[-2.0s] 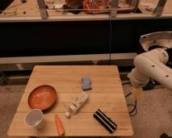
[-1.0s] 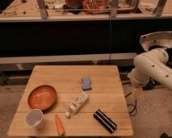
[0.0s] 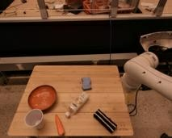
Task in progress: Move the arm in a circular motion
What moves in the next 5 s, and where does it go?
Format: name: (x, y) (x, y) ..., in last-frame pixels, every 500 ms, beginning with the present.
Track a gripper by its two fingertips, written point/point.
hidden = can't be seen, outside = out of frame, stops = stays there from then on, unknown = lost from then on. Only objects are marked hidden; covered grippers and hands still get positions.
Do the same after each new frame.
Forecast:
robot's right gripper: (126, 102)/(120, 82) (121, 106)/(114, 85) (110, 108)/(101, 87) (96, 108)/(87, 87) (87, 104)/(77, 84) (83, 97)/(74, 79) (79, 91)/(69, 74) (76, 87)/(69, 73) (78, 86)/(71, 70) (80, 84)/(74, 69) (84, 83)/(80, 67)

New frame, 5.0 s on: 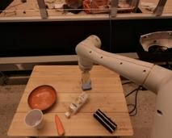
robot's right gripper: (84, 83)/(80, 67) (85, 84)/(82, 67) (86, 86)/(84, 69) (89, 87)/(88, 70) (90, 89)/(90, 72) (90, 90)/(89, 73) (87, 91)/(86, 74) (85, 90)/(84, 72) (82, 90)/(81, 73) (82, 89)/(81, 73) (83, 90)/(82, 74)

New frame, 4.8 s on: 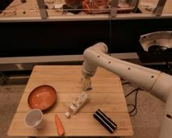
robot's right gripper: (83, 90)/(82, 73) (83, 91)/(82, 75) (84, 91)/(83, 75) (84, 90)/(83, 74) (95, 87)/(96, 70) (98, 94)/(100, 77) (94, 105)/(97, 86) (85, 115)/(88, 94) (67, 108)/(69, 89) (58, 95)/(58, 78) (59, 82)/(57, 67)

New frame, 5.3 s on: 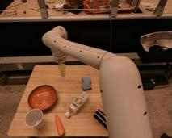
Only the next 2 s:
robot's right gripper: (63, 76)/(60, 62) (68, 71)/(66, 58) (77, 70)/(76, 56) (84, 71)/(83, 57) (98, 80)/(100, 64)

